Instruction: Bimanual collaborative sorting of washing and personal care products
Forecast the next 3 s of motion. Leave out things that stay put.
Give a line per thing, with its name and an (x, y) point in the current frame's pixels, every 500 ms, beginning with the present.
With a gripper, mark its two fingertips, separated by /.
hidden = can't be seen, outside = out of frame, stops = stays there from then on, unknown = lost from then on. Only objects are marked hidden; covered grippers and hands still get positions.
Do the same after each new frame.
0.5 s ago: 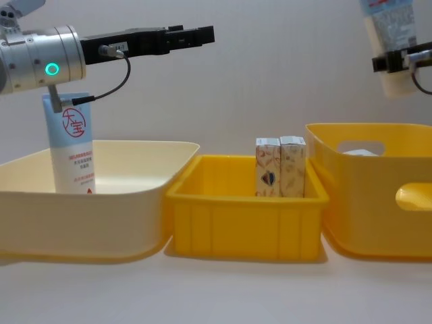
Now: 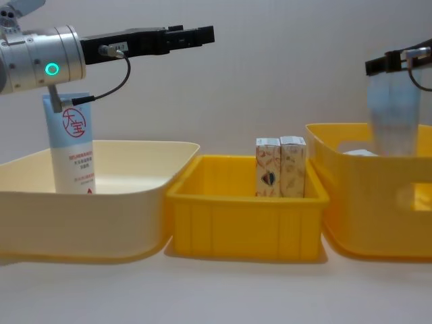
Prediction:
blue and white cleanser tube: (395, 126) (405, 160) (414, 194) (413, 192) stops
left gripper: (213, 34)/(201, 38) (213, 34)/(201, 38) (213, 34)/(201, 38) (213, 34)/(201, 38) (213, 34)/(201, 38) (223, 25)/(211, 29) (242, 9)/(229, 14)
right gripper: (367, 69)/(387, 61) (366, 70)/(386, 62) (365, 70)/(385, 62) (365, 70)/(385, 62) (364, 69)/(384, 61) (357, 50)/(378, 42) (344, 16)/(368, 9)

